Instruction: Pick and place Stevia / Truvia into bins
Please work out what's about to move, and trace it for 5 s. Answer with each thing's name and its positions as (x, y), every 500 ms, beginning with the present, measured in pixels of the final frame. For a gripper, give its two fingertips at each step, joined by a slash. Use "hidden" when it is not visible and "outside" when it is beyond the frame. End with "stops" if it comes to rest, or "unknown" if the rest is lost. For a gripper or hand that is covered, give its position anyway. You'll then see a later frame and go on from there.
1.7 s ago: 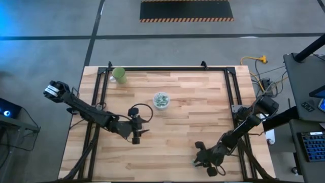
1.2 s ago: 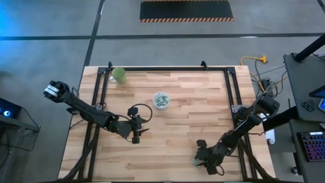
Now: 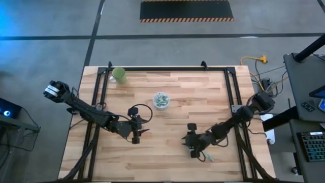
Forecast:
green sweetener packet: (190, 152) (190, 152) (190, 152) (190, 152) (188, 153) (186, 154) hidden (175, 149) stops
green sweetener packet: (209, 157) (208, 157) (207, 157) (206, 157) hidden hidden (196, 152) (196, 152) (196, 152) hidden hidden
robot's right gripper: (183, 144)/(182, 140) (201, 155)/(201, 151) (209, 159)/(209, 156) (204, 157)/(204, 154) (193, 153)/(193, 150) (183, 160)/(182, 156) (170, 143)/(169, 141) (172, 147)/(172, 145) (178, 144)/(177, 139) (194, 155)/(194, 150) (196, 154)/(196, 149)

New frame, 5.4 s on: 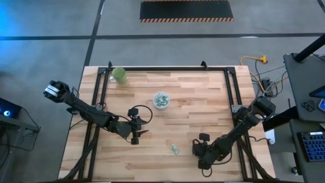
green sweetener packet: (175, 149) (175, 149) (175, 149) (175, 149) (175, 149) (175, 149) (175, 149) (175, 149) (174, 149) (167, 132) (165, 110)
robot's left gripper: (148, 123)/(149, 129) (148, 123)/(149, 129) (148, 124)/(148, 131) (148, 124)/(148, 131) (148, 124)/(148, 131) (165, 138)/(163, 144) (175, 145)/(173, 151) (174, 144)/(172, 149) (172, 146)/(172, 146) (170, 128)/(170, 128) (163, 97)/(163, 97)
robot's right gripper: (196, 152)/(196, 150) (187, 143)/(187, 143) (171, 114)/(171, 114) (163, 99)/(163, 99) (163, 100)/(163, 97) (178, 116)/(177, 111) (193, 129)/(193, 125) stops

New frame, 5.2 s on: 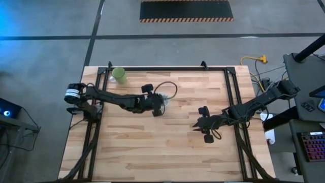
robot's left gripper: (161, 96)/(161, 96) (157, 96)/(157, 96) (157, 93)/(159, 98) (155, 92)/(157, 98) (142, 98)/(143, 104) (133, 96)/(134, 102) (126, 96)/(127, 102) (126, 98)/(127, 104) (128, 100)/(129, 106) (130, 103)/(130, 108) (131, 104)/(132, 110)
robot's right gripper: (193, 130)/(193, 128) (193, 130)/(193, 127) (192, 128)/(192, 125) (184, 114)/(184, 111) (190, 107)/(190, 104) (201, 107)/(201, 104) (207, 108)/(206, 106) (209, 113)/(208, 111) (207, 115)/(207, 112) stops

